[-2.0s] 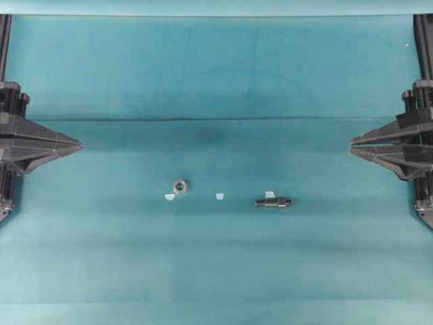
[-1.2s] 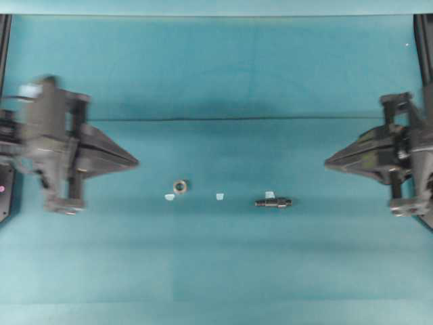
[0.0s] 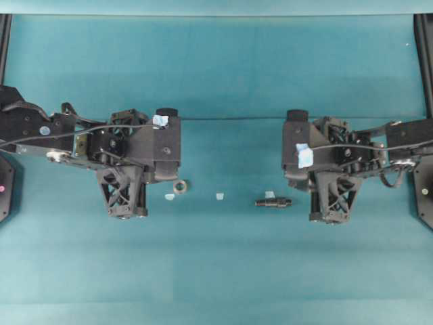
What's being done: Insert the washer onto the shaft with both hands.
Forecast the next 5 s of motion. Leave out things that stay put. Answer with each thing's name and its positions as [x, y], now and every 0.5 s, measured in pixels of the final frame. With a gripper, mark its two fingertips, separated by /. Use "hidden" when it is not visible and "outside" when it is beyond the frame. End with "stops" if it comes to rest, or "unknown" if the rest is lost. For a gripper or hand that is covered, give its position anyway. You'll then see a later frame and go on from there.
robot's left gripper: [168, 177]/[168, 178] [170, 156]/[170, 195] [178, 162]/[177, 199] [183, 168]/[183, 203] [184, 170]/[184, 204] [185, 171]/[185, 204] [185, 171]/[185, 204] [185, 170]/[185, 204] [186, 172]/[186, 203] [184, 180]/[183, 195] [184, 180]/[184, 195]
robot's right gripper: [291, 183]/[291, 180] [290, 205]/[290, 163] [284, 206]/[284, 166] [280, 209]/[280, 170] [279, 211]/[279, 173] [281, 213]/[281, 175] [282, 220]/[280, 182] [281, 223]/[279, 184] [281, 220]/[280, 186] [281, 204]/[281, 194] [282, 201]/[282, 197]

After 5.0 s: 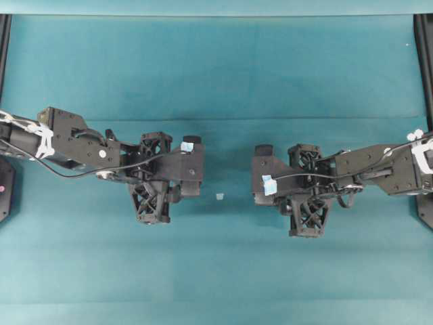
metal ring washer: hidden hidden hidden [193, 178] [199, 177] [206, 176] [211, 176] [217, 176] [223, 177] [229, 178] [234, 179]
dark metal shaft: [272, 200] [272, 200] [273, 196] [266, 192] [263, 190] [263, 190] [263, 186] [261, 183] [256, 182] [252, 183] [251, 183]
robot's left gripper: [184, 180]/[184, 195] [185, 179]/[184, 195] [191, 176]/[190, 192] [199, 170]/[199, 186] [204, 168]/[204, 185] [210, 167]/[211, 184] [214, 165]/[215, 183] [219, 165]/[220, 182] [225, 165]/[226, 183] [231, 169]/[232, 186] [235, 169]/[236, 186]
robot's right gripper: [282, 201]/[281, 197] [282, 201]/[282, 197] [280, 197]/[280, 193] [274, 193]/[273, 189] [271, 191]/[271, 187] [271, 191]/[271, 187] [271, 187]/[271, 183] [269, 187]/[269, 183] [261, 186]/[261, 182] stops

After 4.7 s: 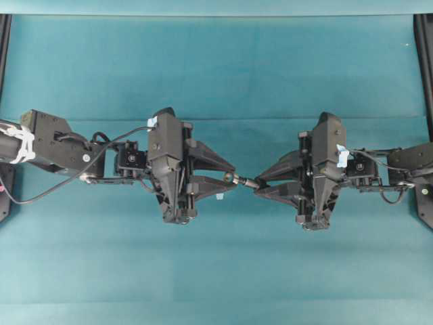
metal ring washer: [231, 178] [236, 180] [241, 182] [244, 184] [247, 186] stops
robot's left gripper: [234, 169]/[235, 186] [236, 169]/[237, 186] [242, 172]/[243, 190] [246, 174]/[247, 192] [247, 179]/[248, 196] [251, 179]/[252, 196] [250, 167]/[254, 198] [249, 159]/[253, 202] [223, 163]/[226, 206] [192, 163]/[190, 207] [187, 163]/[185, 207]

